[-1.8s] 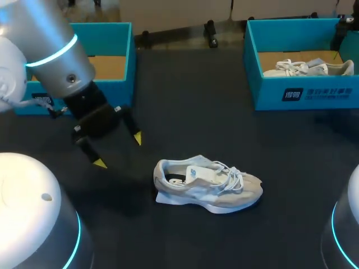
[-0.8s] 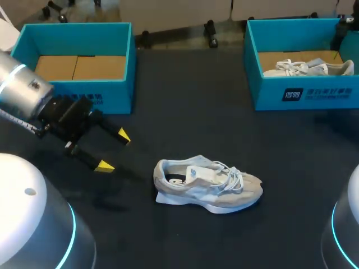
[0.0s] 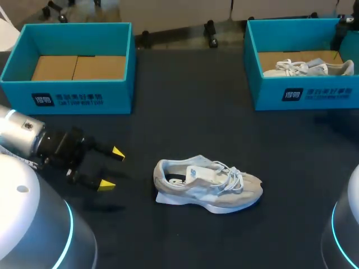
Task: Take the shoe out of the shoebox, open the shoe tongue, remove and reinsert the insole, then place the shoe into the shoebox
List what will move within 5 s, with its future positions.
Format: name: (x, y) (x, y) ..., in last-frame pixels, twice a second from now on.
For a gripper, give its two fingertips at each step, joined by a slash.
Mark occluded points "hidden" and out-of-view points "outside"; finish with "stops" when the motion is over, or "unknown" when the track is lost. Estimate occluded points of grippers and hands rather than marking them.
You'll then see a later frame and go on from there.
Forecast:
robot's left gripper: (123, 160)/(115, 185) (126, 167)/(118, 190) (134, 170)/(128, 194) (144, 168)/(138, 191) (151, 167)/(146, 190) (156, 168)/(152, 191) (161, 170)/(156, 193) (165, 171)/(162, 194) (169, 170)/(166, 193) (171, 171)/(168, 195) (174, 171)/(172, 196)

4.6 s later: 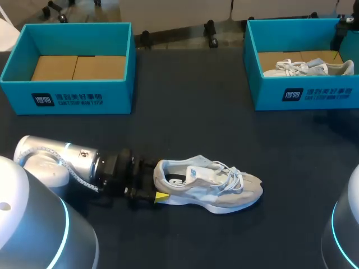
robot's left gripper: (172, 171)/(169, 195) (175, 171)/(173, 195) (178, 172)/(175, 196) (178, 173)/(175, 195) (178, 173)/(174, 195) (178, 173)/(174, 195) (176, 174)/(173, 196) (176, 176)/(174, 199) stops
robot's right gripper: (334, 59)/outside (334, 59)/outside (334, 59)/outside (334, 59)/outside (326, 58)/(358, 61) (305, 65)/(337, 66) (298, 70)/(330, 71) (295, 73)/(328, 73) (292, 75)/(325, 75) (285, 79)/(319, 81) (280, 80)/(314, 82)

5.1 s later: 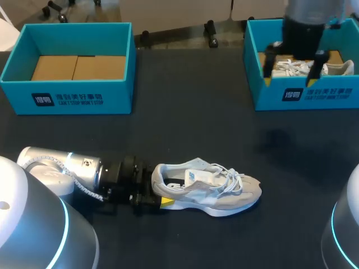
robot's right gripper: (271, 85)/(305, 86) (235, 108)/(270, 111) (236, 111)/(271, 116) (208, 129)/(243, 135) (186, 147)/(220, 153) (189, 153)/(223, 158) (177, 163)/(211, 165) (167, 173)/(201, 172) (170, 178)/(203, 173) (177, 180)/(208, 172) (185, 181)/(214, 171)

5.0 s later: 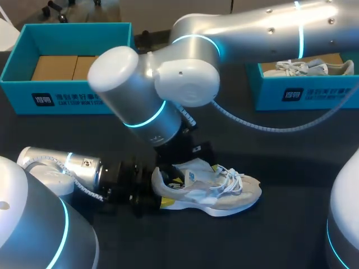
robot's right gripper: (185, 181)/(214, 171) (187, 185)/(215, 173) (192, 182)/(221, 170) (197, 175)/(227, 166) (201, 176)/(232, 169) (211, 172)/(228, 170) (212, 170)/(226, 169) (213, 168)/(223, 169) (217, 168)/(218, 168) (231, 170)/(232, 171) (246, 172)/(247, 172)

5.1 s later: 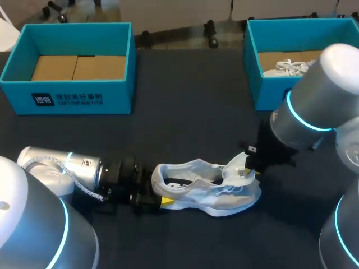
robot's right gripper: (247, 172)/(248, 173) (249, 179)/(249, 180) (247, 175)/(257, 182) (239, 161)/(264, 172) (229, 146)/(247, 150) (215, 146)/(215, 146) (201, 154)/(201, 154) (189, 157)/(189, 157) (182, 159)/(182, 159) (175, 171)/(175, 171) (179, 177)/(179, 177)

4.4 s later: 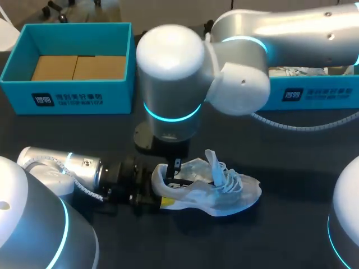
robot's right gripper: (176, 169)/(176, 169) (177, 175)/(177, 175) (189, 180)/(189, 180) (199, 183)/(199, 183) (204, 183)/(205, 181) (202, 191)/(204, 182) (199, 198)/(202, 188) (200, 200)/(200, 198) (200, 198)/(201, 198) (202, 192)/(202, 191) (206, 190)/(206, 189)

